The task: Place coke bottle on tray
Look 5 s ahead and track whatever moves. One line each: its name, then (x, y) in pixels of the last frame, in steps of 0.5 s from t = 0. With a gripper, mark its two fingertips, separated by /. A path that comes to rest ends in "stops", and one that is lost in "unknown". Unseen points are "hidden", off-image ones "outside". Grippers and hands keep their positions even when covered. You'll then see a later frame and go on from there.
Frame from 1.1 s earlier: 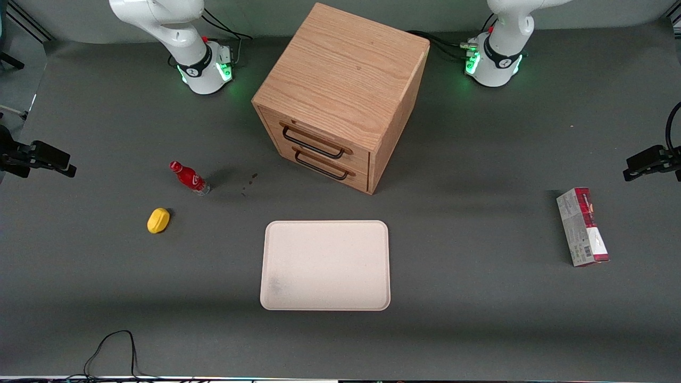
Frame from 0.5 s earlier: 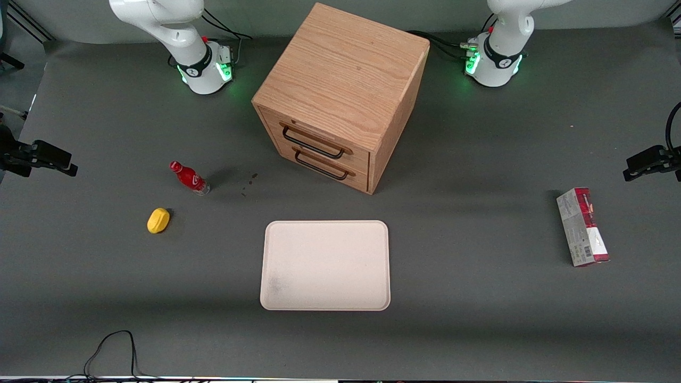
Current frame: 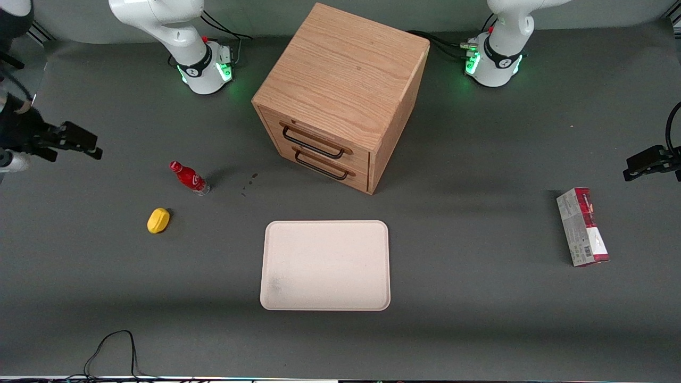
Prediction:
red coke bottle: (190, 178) (190, 178) (190, 178) (190, 178) (190, 178) (190, 178) (189, 178) (175, 177) (160, 177) (128, 171) (117, 180)
gripper: (58, 158)/(99, 156) (96, 139)/(133, 136) (111, 133)/(146, 128) (138, 159)/(170, 155) (158, 176)/(187, 173) (163, 172)/(192, 169) (171, 171)/(189, 169) (175, 170)/(185, 169) (140, 167)/(151, 166) (79, 135)/(94, 133) (81, 169)/(97, 167)

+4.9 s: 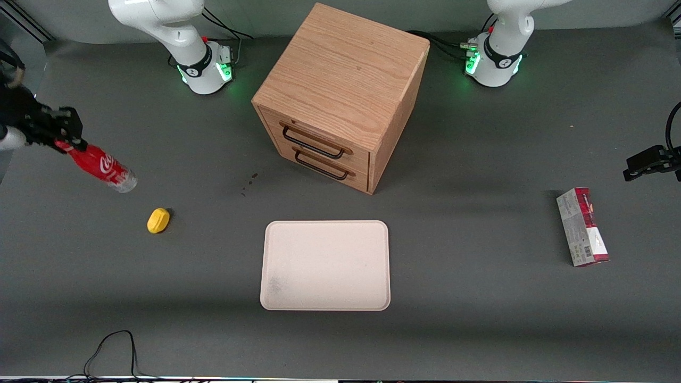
red coke bottle: (101, 166) (169, 226) (236, 235) (255, 257) (269, 272) (274, 276) stops
gripper: (70, 152)/(86, 150) (147, 222)/(162, 218) (222, 224)/(236, 219) (238, 251)/(251, 245) (255, 269)/(266, 264) (262, 273)/(273, 269) (255, 277)/(275, 268) (224, 259)/(261, 248) (154, 202)/(199, 195) (92, 173)/(137, 171) (51, 164)/(94, 166)

